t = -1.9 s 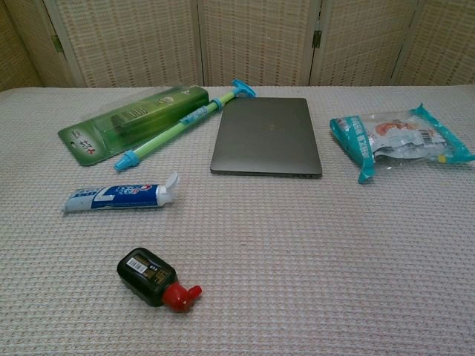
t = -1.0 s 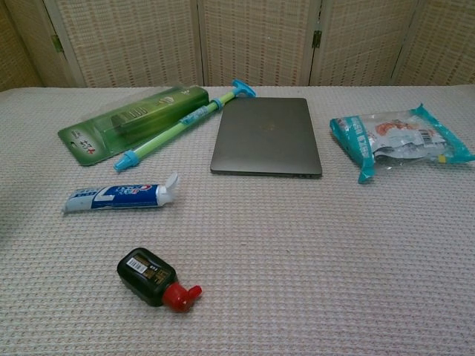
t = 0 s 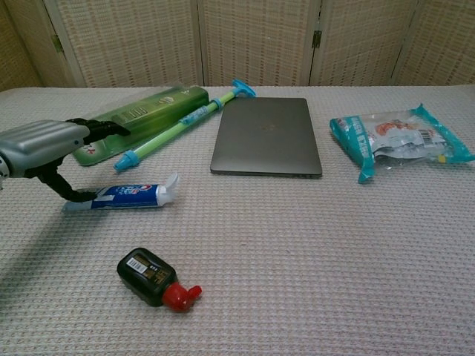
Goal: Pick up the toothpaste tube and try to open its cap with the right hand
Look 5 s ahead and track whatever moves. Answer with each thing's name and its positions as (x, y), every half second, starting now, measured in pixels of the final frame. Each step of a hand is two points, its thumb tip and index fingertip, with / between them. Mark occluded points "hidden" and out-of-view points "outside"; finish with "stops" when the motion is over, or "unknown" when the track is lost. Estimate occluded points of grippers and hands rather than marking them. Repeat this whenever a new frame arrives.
blue and white toothpaste tube: (121, 197) (120, 196) (117, 197) (118, 197) (119, 195) (114, 196) (118, 174) (140, 146) (182, 123) (190, 121) (191, 118)
left robot hand: (96, 196)/(130, 133) (98, 202)/(130, 144) (97, 203)/(126, 158) (101, 199)/(125, 173) (104, 202)/(123, 181) (106, 202)/(116, 187) (112, 183)/(117, 166) (134, 156)/(139, 135) (171, 135)/(177, 109) (179, 133)/(185, 108) (179, 130)/(185, 105)
right robot hand: outside outside outside outside outside outside outside (425, 22)/(412, 0) (332, 66)/(292, 53) (300, 82)/(264, 69) (301, 92)/(270, 82)

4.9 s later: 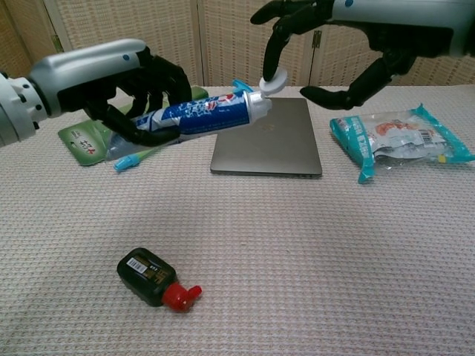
blue and white toothpaste tube: (191, 119) (192, 113) (189, 109) (201, 105) (207, 90) (210, 73) (210, 65) (204, 49) (190, 78) (166, 122) (119, 178)
left robot hand: (180, 131)/(186, 106) (179, 126)/(184, 100) (176, 123)/(180, 96) (188, 123)/(191, 93) (194, 111)/(195, 79) (199, 97)/(196, 63) (199, 91)/(195, 56) (198, 74)/(192, 38) (184, 97)/(180, 66) (160, 135)/(160, 110) (118, 184)/(127, 165)
right robot hand: (301, 91)/(267, 79) (302, 97)/(279, 94) (311, 82)/(285, 31) (274, 40)/(259, 12) (256, 22)/(241, 13) (247, 10)/(228, 13) (239, 5)/(217, 8) (240, 3)/(218, 3) outside outside (404, 7)/(385, 1)

